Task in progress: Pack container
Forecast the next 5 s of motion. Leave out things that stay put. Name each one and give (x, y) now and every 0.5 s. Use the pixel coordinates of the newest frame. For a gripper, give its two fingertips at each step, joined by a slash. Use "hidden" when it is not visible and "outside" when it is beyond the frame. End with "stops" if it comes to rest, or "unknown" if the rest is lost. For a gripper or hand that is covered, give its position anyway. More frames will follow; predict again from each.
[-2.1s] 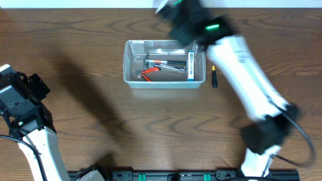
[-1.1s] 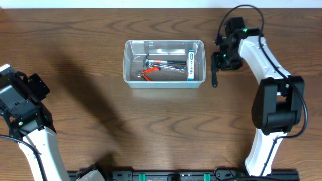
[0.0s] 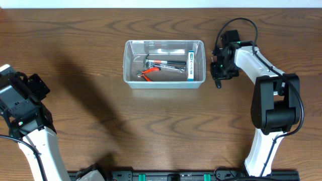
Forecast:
black and yellow screwdriver: (216, 74) (200, 72) (173, 68) (162, 71) (164, 78) stops
robot's right gripper: (215, 78)/(218, 78) (217, 41)/(220, 40) (155, 63)/(155, 60) (170, 74)/(170, 72) (169, 80)/(169, 74) (173, 58)/(180, 39) (282, 20)/(314, 18) (287, 27)/(316, 35) (283, 25)/(310, 34) (279, 22)/(308, 30) (268, 42)/(310, 39)

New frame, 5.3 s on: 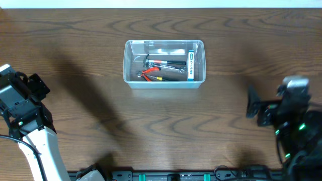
robot's left gripper: (2, 91)/(31, 75) (2, 91)/(31, 75) (2, 91)/(31, 75) (2, 91)/(31, 75) (2, 91)/(31, 75) (3, 92)/(33, 76) (28, 85)/(64, 75) (72, 92)/(101, 88) (78, 101)/(104, 96) (81, 102)/(106, 98) (82, 103)/(107, 98)
robot's right gripper: (249, 87)/(283, 85) (232, 109)/(259, 106) (228, 113)/(254, 110) stops

